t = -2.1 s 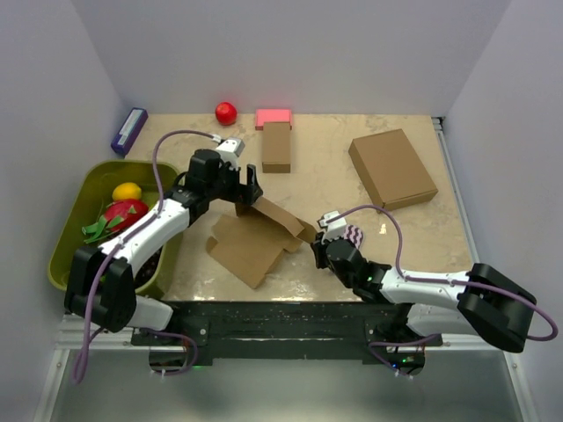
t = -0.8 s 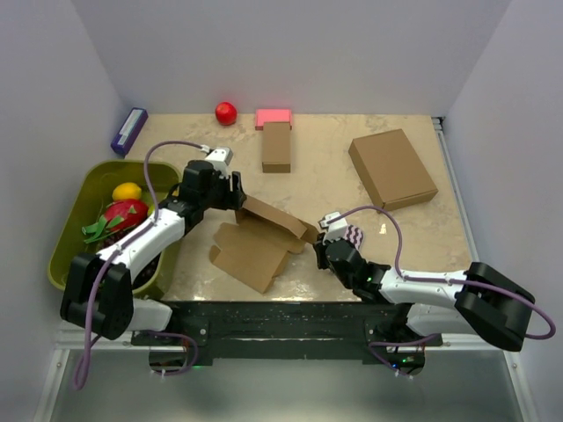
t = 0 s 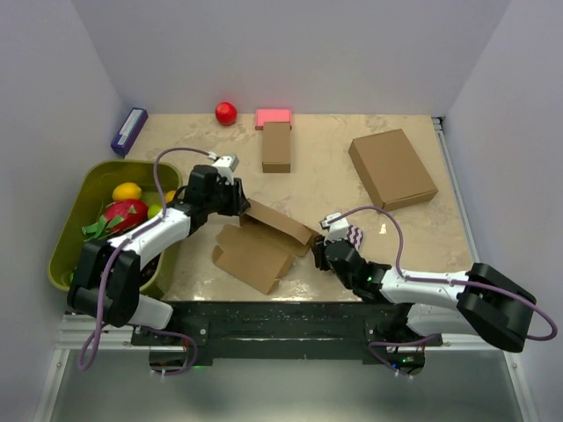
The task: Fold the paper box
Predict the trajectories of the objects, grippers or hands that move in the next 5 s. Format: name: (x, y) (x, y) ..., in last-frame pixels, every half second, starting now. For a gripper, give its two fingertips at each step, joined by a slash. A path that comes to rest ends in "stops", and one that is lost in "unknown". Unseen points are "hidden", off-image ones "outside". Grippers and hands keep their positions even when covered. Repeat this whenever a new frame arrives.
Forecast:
brown paper box with flaps: (262, 244) (263, 248) (263, 250) (265, 253) (268, 255) (269, 256) (275, 254) (281, 251) (282, 252) stops
robot's left gripper: (240, 203)/(248, 205) (242, 209)/(249, 210) (244, 211)/(251, 212) (245, 213)/(252, 214) (248, 214)/(255, 216) (249, 215)/(256, 217) (250, 216)/(257, 218) (250, 217)/(257, 219) (253, 220)/(260, 222) stops
robot's right gripper: (312, 248)/(321, 245) (302, 234)/(328, 233) (285, 239)/(305, 244) (291, 238)/(310, 245) (296, 229)/(310, 237) (293, 228)/(302, 235) (296, 222)/(300, 227) (298, 218)/(298, 219) (299, 212)/(306, 225) (318, 226)/(327, 231) (302, 245)/(304, 245)

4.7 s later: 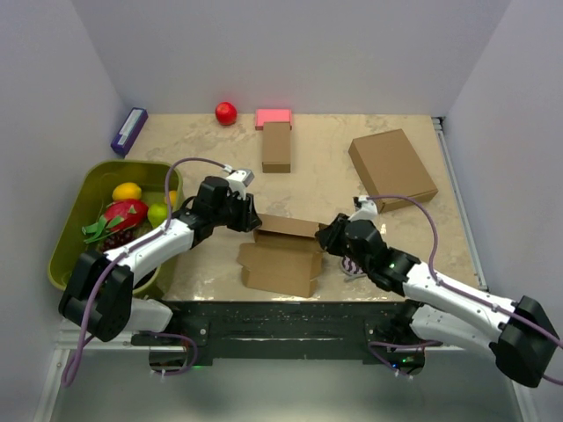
robot's right gripper: (316, 234)/(320, 235) (308, 256)/(310, 256) (320, 266)/(320, 266) (318, 264)/(327, 264) (319, 246)/(326, 246) (329, 239)/(331, 239) (327, 240)/(328, 241) (333, 243)/(334, 243) (329, 243)/(330, 243) (324, 238)/(324, 238) (330, 238)/(330, 238)

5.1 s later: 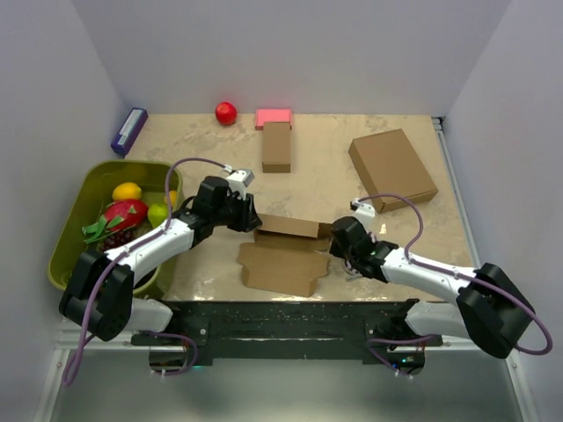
robot's right gripper: (334, 242)/(334, 242) (330, 245)/(331, 245) (324, 240)/(324, 240) (319, 242)/(319, 242) (314, 242)/(314, 242) (313, 242)/(313, 242) (310, 242)/(310, 242) (309, 243)/(309, 243) (312, 247)/(323, 249) (320, 237)/(339, 238) (341, 249)/(344, 249)

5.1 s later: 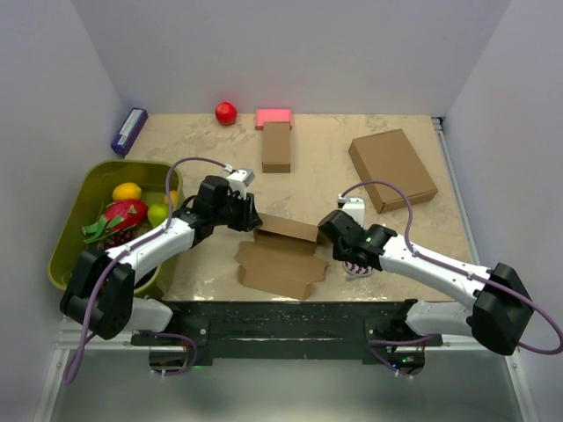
robot's left gripper: (255, 220)/(262, 222) (256, 219)/(262, 221) (256, 218)/(262, 220) (256, 218)/(262, 220) (252, 213)/(265, 220) (240, 179)/(263, 187) (290, 261)/(300, 268) (295, 271)/(302, 275) (301, 268)/(307, 272) (305, 267)/(312, 271) (317, 266)/(323, 269)
robot's right gripper: (342, 249)/(343, 249) (331, 246)/(331, 246) (332, 245)/(332, 245) (337, 245)/(337, 244) (331, 243)/(332, 243) (329, 241)/(329, 241) (329, 243)/(329, 243) (327, 243)/(328, 243) (327, 238)/(327, 238) (333, 238)/(333, 238) (331, 241)/(331, 240)

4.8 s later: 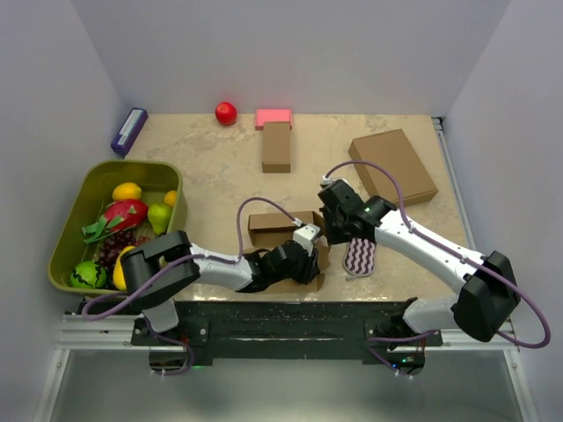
robot's left gripper: (313, 265)/(320, 269) (322, 265)/(328, 268) (308, 263)/(325, 273) (262, 234)/(284, 245) (233, 212)/(254, 217) (240, 227)/(255, 231) (244, 224)/(256, 227) stops
robot's right gripper: (331, 239)/(331, 239) (328, 243)/(328, 242) (325, 245)/(325, 245) (324, 240)/(324, 240) (326, 239)/(326, 239) (326, 239)/(327, 239) (325, 240)/(326, 240) (312, 247)/(312, 247) (296, 243)/(308, 242) (326, 218)/(350, 220) (320, 246)/(343, 242)

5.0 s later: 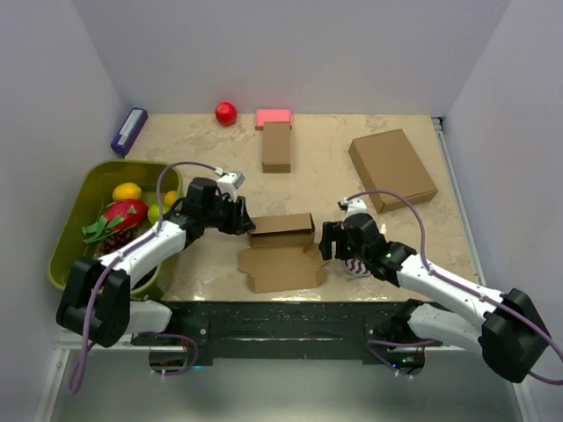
brown paper box with flaps: (282, 252) (282, 252) (281, 252) (281, 251) (281, 251) (281, 251) (280, 250) (279, 247) (278, 244) (279, 239) (279, 245)
robot's left gripper: (246, 224)/(254, 226) (245, 223)/(253, 226) (245, 223)/(253, 226) (245, 223)/(253, 226) (244, 223)/(252, 225) (244, 223)/(252, 225) (244, 223)/(252, 225) (245, 224)/(252, 226) (244, 225)/(251, 227) (234, 215)/(249, 218) (238, 209)/(252, 210)
robot's right gripper: (320, 246)/(343, 242) (306, 250)/(326, 243) (306, 246)/(325, 239) (302, 237)/(320, 230) (299, 227)/(308, 222) (299, 227)/(308, 223) (304, 226)/(307, 225) (307, 222)/(308, 221) (308, 218)/(309, 218) (313, 221)/(314, 221) (311, 224)/(312, 224)

